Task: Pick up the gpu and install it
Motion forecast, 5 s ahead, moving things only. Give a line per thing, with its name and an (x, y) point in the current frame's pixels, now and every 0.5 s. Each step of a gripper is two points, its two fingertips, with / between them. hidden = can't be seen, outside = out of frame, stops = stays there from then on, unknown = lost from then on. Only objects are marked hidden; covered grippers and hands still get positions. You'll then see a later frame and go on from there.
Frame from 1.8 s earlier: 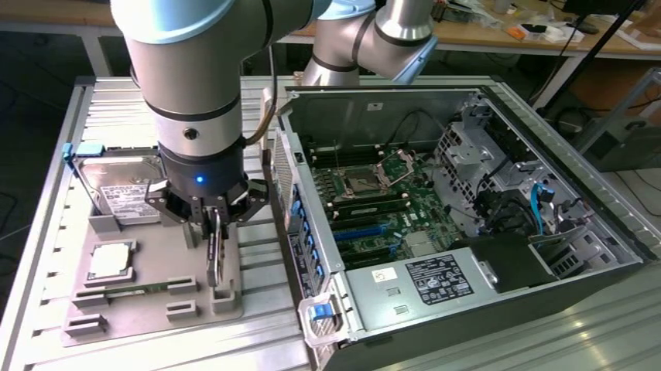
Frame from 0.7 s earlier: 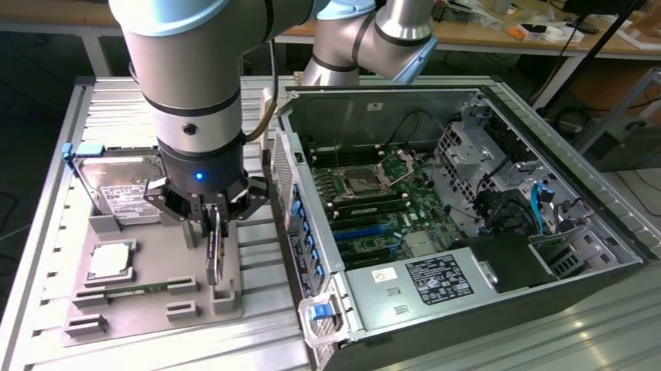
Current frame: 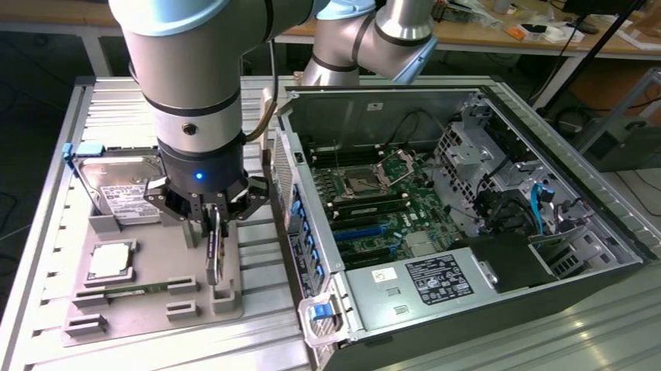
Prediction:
graphics card: (216, 245) (217, 244) (217, 243) (217, 241) (217, 240) (217, 238) (216, 237) (216, 235) stops
gripper: (225, 230)/(211, 231) (225, 230)/(211, 230) (225, 228)/(210, 229) (225, 227)/(210, 227) (224, 225)/(210, 226) (224, 224)/(210, 224) (224, 222)/(209, 223) (224, 221)/(209, 221) stops

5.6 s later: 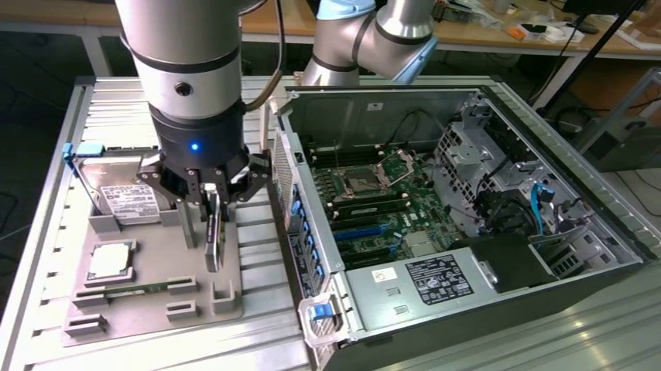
graphics card: (215, 229) (215, 227) (215, 226) (214, 224) (214, 222) (213, 220) (213, 217) (213, 215) (212, 213) stops
gripper: (223, 215)/(208, 215) (223, 213)/(208, 214) (223, 212)/(208, 212) (223, 210)/(207, 210) (223, 208)/(207, 208) (222, 205)/(207, 206) (222, 202)/(206, 202) (222, 200)/(206, 200) (222, 198)/(206, 198) stops

